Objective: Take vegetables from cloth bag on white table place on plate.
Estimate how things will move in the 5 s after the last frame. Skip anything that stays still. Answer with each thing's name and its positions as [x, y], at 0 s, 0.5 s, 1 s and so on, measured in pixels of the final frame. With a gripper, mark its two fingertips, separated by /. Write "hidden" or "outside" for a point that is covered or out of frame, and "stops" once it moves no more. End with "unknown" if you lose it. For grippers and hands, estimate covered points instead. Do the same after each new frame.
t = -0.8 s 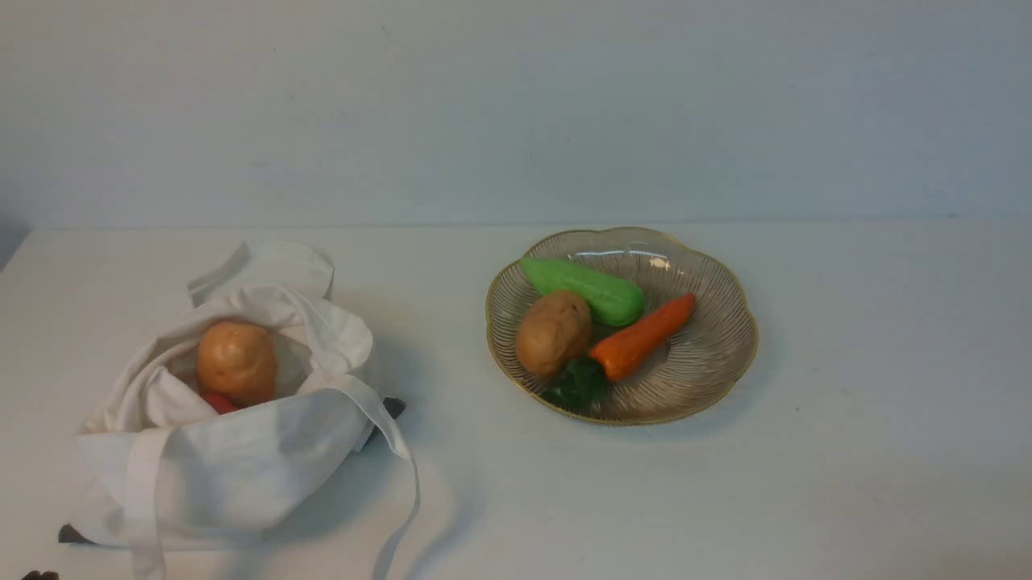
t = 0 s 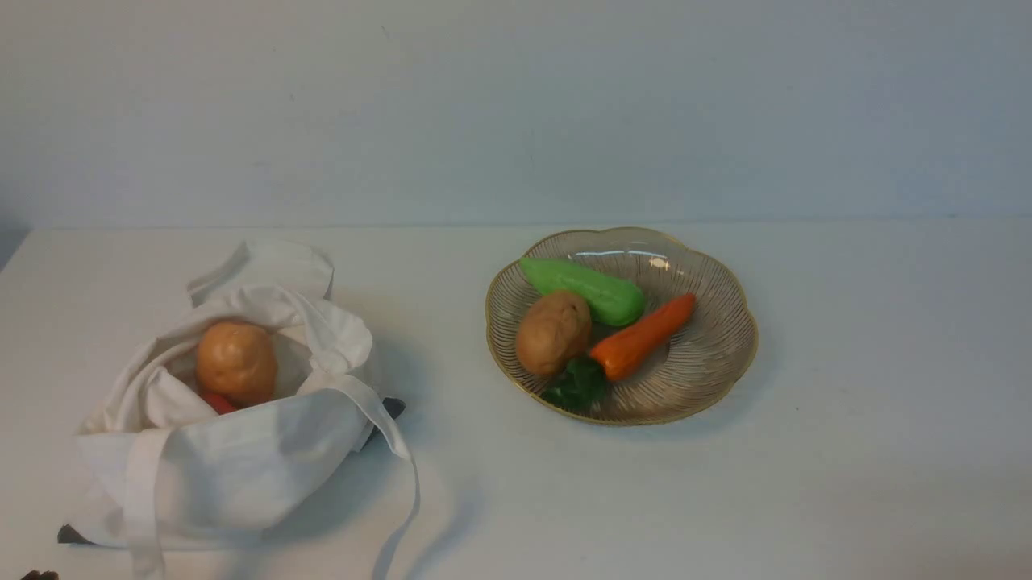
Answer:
large brown potato: [237, 362] [237, 362] [237, 362] [237, 362] [237, 362] [234, 359] [232, 356] [243, 343] [452, 243] [603, 302] [645, 376]
robot's left gripper: outside outside [23, 298]/[23, 298] [174, 306]/[174, 306] [203, 283]/[239, 290] [212, 342]/[274, 352] [208, 328]/[260, 336] [217, 316]/[269, 321] [357, 161]/[411, 170] [631, 298]/[679, 317] [621, 311]/[693, 340]

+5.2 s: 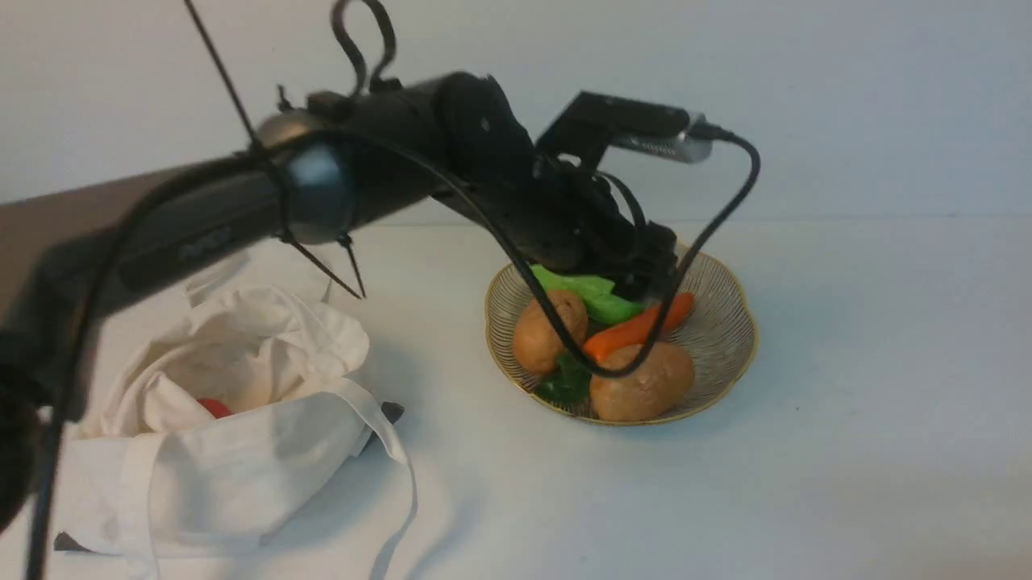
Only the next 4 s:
robot's left gripper: [601, 262]/[671, 287] outside [137, 263]/[137, 263] [103, 433]/[103, 433] [52, 534]/[52, 534] outside stops

